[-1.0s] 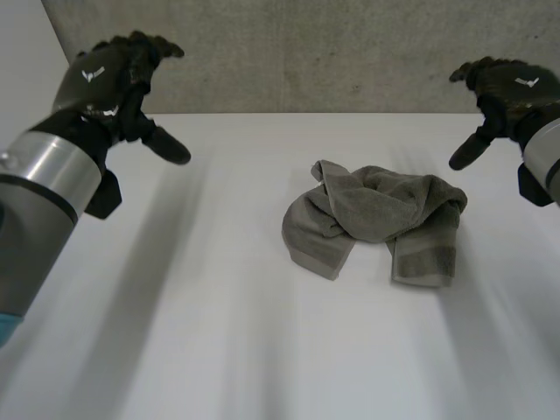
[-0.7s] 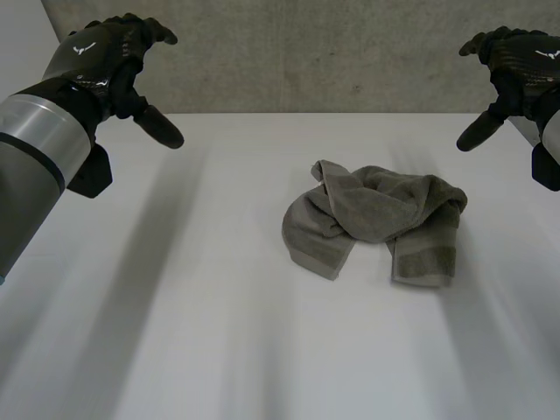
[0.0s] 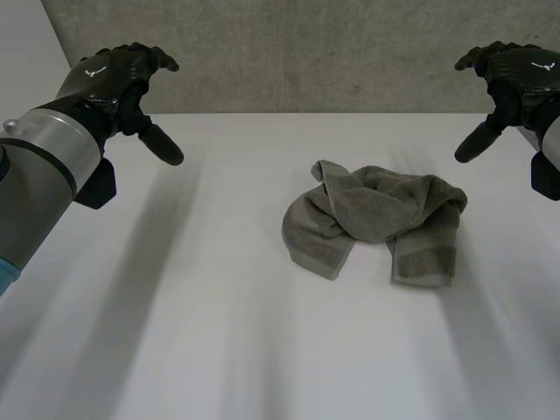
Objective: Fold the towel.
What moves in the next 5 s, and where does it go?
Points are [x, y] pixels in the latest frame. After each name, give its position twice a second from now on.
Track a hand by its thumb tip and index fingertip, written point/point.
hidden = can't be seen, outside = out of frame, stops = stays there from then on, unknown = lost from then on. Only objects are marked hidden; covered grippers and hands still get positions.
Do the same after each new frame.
gray towel: [375, 218] [374, 220] [358, 218] [339, 229] [321, 241] [305, 250] [301, 251] [296, 252] [295, 252] [306, 249] [323, 248]
left hand: [178, 161]/[176, 68] [179, 164]/[177, 73] [213, 213]/[221, 128] [212, 227]/[221, 163] [211, 241]/[221, 199] [206, 255]/[218, 227] [187, 268]/[203, 226] [168, 282]/[188, 225] [163, 285]/[183, 223] [186, 270]/[205, 220] [192, 252]/[203, 220]
right hand: [458, 157]/[457, 67] [405, 218]/[393, 160] [337, 191]/[319, 156] [355, 201]/[339, 173] [374, 211]/[359, 189] [389, 221]/[373, 203] [389, 230]/[365, 204] [390, 239]/[357, 205] [397, 240]/[364, 207] [421, 217]/[407, 195] [464, 212]/[454, 194]

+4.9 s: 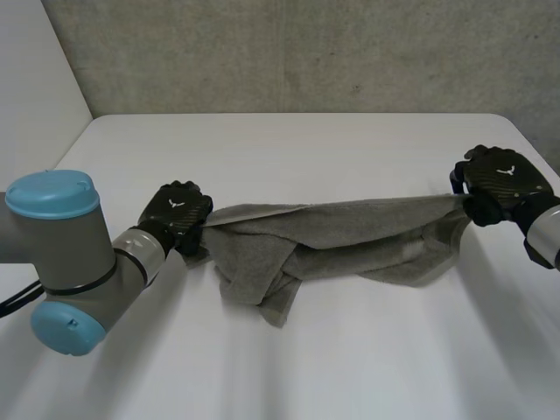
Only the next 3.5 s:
gray towel: [325, 246] [315, 255] [309, 262] [310, 237] [310, 165] [297, 164] [299, 232] [315, 234]
left hand: [196, 252]/[207, 220] [175, 251]/[188, 219] [162, 265]/[179, 234] [153, 225]/[168, 197] [139, 146]/[151, 124] [129, 194]/[144, 166] [137, 236]/[154, 205] [150, 205]/[169, 179]
right hand: [468, 209]/[458, 190] [449, 226]/[437, 210] [447, 242]/[434, 229] [452, 189]/[437, 175] [455, 95]/[437, 75] [461, 155]/[444, 134] [464, 230]/[446, 211] [468, 207]/[449, 187]

